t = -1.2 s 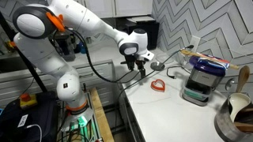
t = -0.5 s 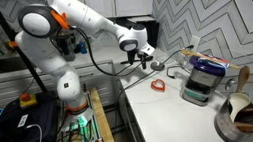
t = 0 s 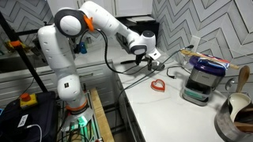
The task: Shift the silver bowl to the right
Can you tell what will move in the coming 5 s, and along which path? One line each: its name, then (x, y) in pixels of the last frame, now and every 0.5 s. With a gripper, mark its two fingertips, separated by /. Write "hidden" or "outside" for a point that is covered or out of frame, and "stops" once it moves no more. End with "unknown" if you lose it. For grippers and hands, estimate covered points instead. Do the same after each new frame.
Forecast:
silver bowl: (158, 66) (158, 66) (158, 66) (158, 62) (152, 56) (151, 56) (151, 57) (169, 70) (173, 96) (169, 110) (171, 114)
gripper: (150, 70)/(150, 62) (153, 71)/(154, 64) (156, 69)/(156, 66) (157, 65)/(157, 65) (151, 58)/(151, 58) (151, 57)/(151, 57) (147, 58)/(147, 58) (161, 73)/(161, 73) (161, 98)/(162, 98) (156, 109)/(156, 109) (158, 111)/(158, 110)

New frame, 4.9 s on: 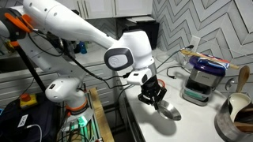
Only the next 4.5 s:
silver bowl: (169, 111) (176, 123) (173, 122) (175, 120) (175, 117) (176, 116) (176, 116) (177, 117) (179, 124) (179, 128)
gripper: (156, 109)/(157, 109) (162, 121)/(162, 121) (160, 121)/(160, 121) (161, 119)/(162, 119) (163, 116)/(164, 116) (163, 116)/(164, 116) (163, 116)/(164, 116) (164, 116)/(165, 116) (165, 123)/(166, 122) (163, 126)/(167, 125)

